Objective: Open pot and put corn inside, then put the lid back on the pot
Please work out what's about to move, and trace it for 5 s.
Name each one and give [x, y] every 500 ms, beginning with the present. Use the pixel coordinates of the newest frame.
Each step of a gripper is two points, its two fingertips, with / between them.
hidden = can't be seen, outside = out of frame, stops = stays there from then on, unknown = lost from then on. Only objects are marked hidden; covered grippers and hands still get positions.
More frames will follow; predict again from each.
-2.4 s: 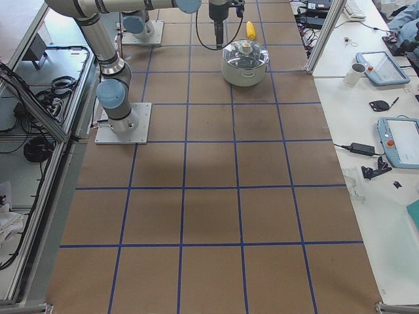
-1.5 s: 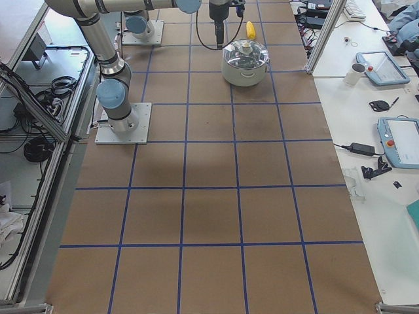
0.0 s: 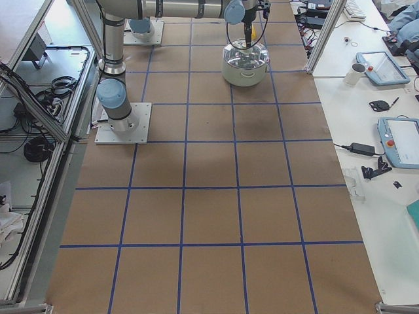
glass pot lid: [245, 53] [245, 53] [245, 53] [245, 53] [243, 50] [240, 46] [232, 46] [222, 48] stops
yellow corn cob: [251, 30] [251, 30] [251, 30] [251, 30] [251, 28] [251, 25] [249, 23] [246, 22] [247, 28] [248, 38] [250, 48]
robot's left gripper: [254, 6]/[241, 10] [256, 14]/[244, 18] [258, 22]/[246, 25] [257, 28]/[244, 31] [256, 31]/[244, 33] [254, 29]/[248, 30] [251, 17]/[245, 19] [247, 19]/[242, 20] [248, 30]/[242, 31] [250, 38]/[245, 39] [250, 48]/[245, 49]
robot's right gripper: [249, 36]/[249, 48] [248, 42]/[248, 53] [248, 45]/[248, 56] [248, 48]/[248, 54] [250, 40]/[250, 47] [243, 36]/[244, 42] [229, 38]/[231, 45] [223, 40]/[225, 47] stops

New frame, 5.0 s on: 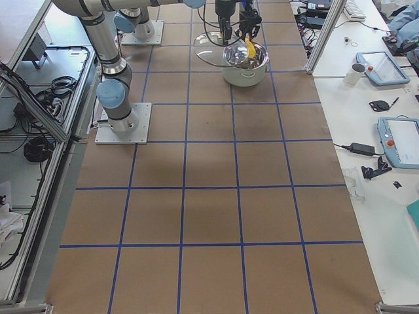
glass pot lid: [221, 48] [222, 48] [222, 48] [230, 46] [239, 43] [245, 42] [245, 47] [245, 51] stops
yellow corn cob: [250, 48] [251, 54] [243, 61] stops
robot's left gripper: [250, 48]/[245, 49] [251, 52]/[246, 54] [255, 41]/[241, 47] [254, 19]/[244, 26] [248, 1]/[244, 8] outside outside outside outside outside outside
robot's right gripper: [223, 39]/[226, 46] [224, 39]/[227, 46] [224, 39]/[227, 46] [226, 39]/[229, 46] [241, 36]/[243, 43] [250, 34]/[251, 41] [249, 41]/[250, 47] [247, 45]/[249, 51] stops

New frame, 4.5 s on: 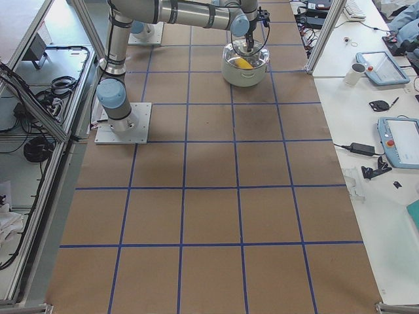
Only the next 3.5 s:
robot's right gripper: [248, 47]/[250, 53] [247, 46]/[249, 53] [247, 48]/[248, 54] [246, 49]/[248, 55] [247, 43]/[250, 53] [246, 34]/[248, 46] [237, 36]/[238, 48] [232, 39]/[233, 52]

